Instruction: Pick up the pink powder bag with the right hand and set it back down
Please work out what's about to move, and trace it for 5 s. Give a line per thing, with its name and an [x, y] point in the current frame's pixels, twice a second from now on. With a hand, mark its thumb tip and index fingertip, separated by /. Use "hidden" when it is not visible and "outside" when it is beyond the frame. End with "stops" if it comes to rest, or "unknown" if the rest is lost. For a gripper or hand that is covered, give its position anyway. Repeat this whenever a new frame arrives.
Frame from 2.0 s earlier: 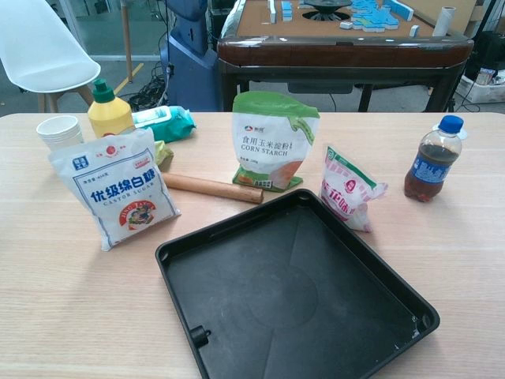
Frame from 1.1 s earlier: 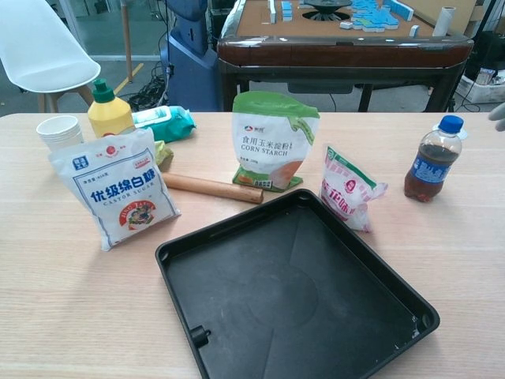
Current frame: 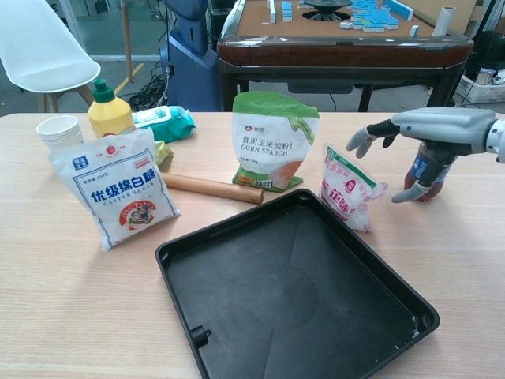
pink and white powder bag: [348, 190] [348, 190] [348, 190] [350, 196] [361, 193] [373, 165] [365, 152] [339, 150] [315, 157] [301, 168] [304, 177]
right robot hand: [392, 200]/[357, 156] [372, 209]/[338, 162] [362, 216]/[326, 174] [355, 224]/[326, 187] [364, 205]/[335, 182] [380, 177]/[345, 155] [377, 160]/[337, 137] [352, 153]/[315, 135] [328, 155]/[294, 141] [314, 161]/[283, 150] [315, 170]/[285, 160]

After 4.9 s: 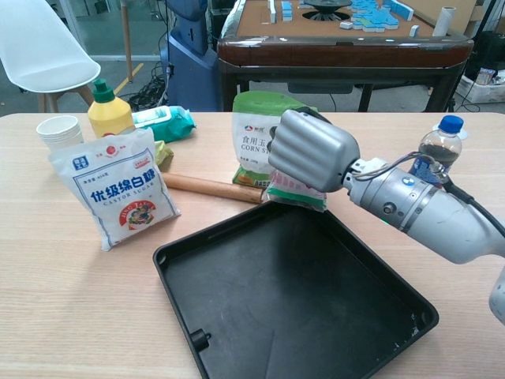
pink and white powder bag: [301, 175] [312, 185] [333, 196] [322, 184] [322, 194] [312, 185] [337, 166] [382, 162] [387, 196] [376, 206] [372, 210]
right robot hand: [313, 168]/[282, 158] [324, 178]/[293, 166] [345, 189]/[310, 177] [335, 176]/[301, 164] [331, 187]/[298, 175] [324, 179]/[291, 165] [344, 178]/[314, 151] [368, 184]/[364, 148] [374, 218]/[362, 179] [363, 228]/[350, 191] [366, 233]/[338, 195]

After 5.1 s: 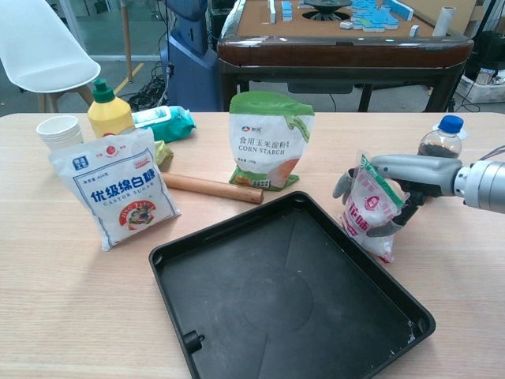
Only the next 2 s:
right robot hand: [367, 234]/[335, 196] [380, 220]/[349, 183] [389, 215]/[352, 174] [401, 205]/[360, 158] [402, 221]/[351, 159]

